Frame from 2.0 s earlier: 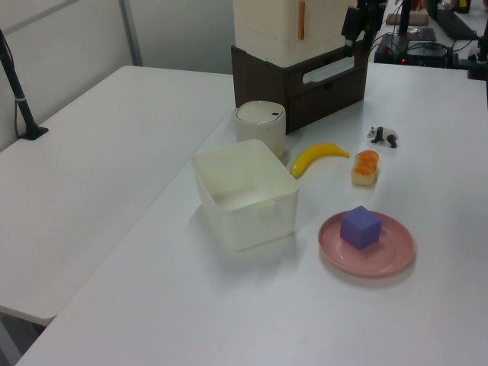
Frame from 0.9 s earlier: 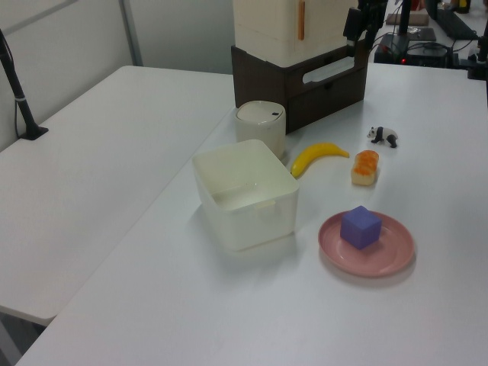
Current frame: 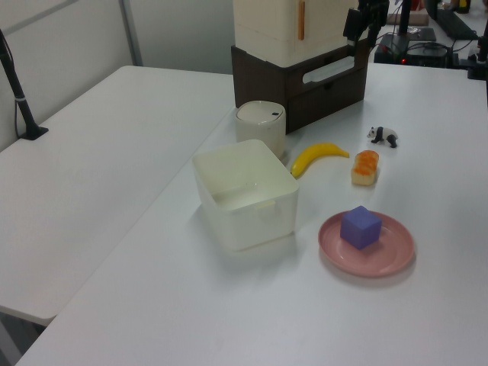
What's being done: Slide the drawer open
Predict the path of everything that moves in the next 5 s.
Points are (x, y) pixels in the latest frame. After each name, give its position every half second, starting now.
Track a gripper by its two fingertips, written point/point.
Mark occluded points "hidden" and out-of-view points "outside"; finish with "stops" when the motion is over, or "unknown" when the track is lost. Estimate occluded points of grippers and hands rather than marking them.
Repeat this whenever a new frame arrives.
gripper: (369, 45)/(351, 54) (369, 45)/(351, 54) (370, 45)/(353, 56) (377, 43)/(373, 60) (371, 51)/(390, 64) (349, 50)/(369, 66) (344, 57)/(364, 73) (339, 65)/(360, 80) (338, 67)/(359, 82) (332, 74)/(353, 90) (332, 74)/(352, 90)

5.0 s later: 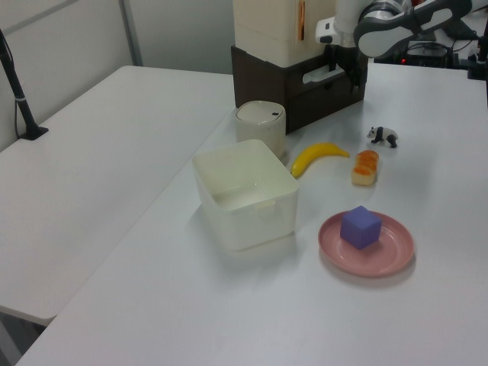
dark brown drawer with white handle: (308, 63) (309, 64) (311, 65) (314, 66) (316, 68) (318, 70) (319, 71) (322, 73) (325, 75) (329, 77) (332, 80)
gripper: (332, 74)/(352, 90) (332, 74)/(349, 91) (333, 80)/(349, 97) (336, 80)/(352, 98) (338, 82)/(353, 100) (341, 85)/(356, 102) (341, 86)/(356, 103) (343, 87)/(359, 103) (348, 89)/(365, 105) (352, 91)/(369, 106) (359, 94)/(376, 107)

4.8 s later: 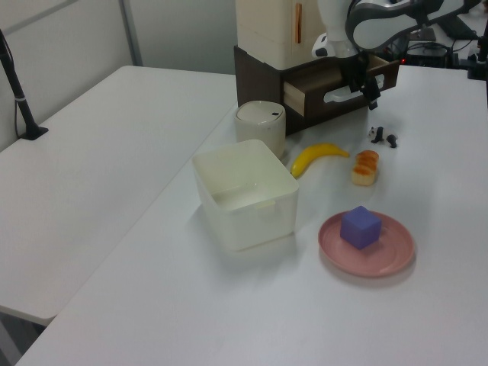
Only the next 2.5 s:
gripper: (356, 93)/(373, 107) (360, 95)/(377, 108) (363, 84)/(376, 96) (367, 60)/(370, 72) (381, 30)/(366, 42) (386, 25)/(368, 36)

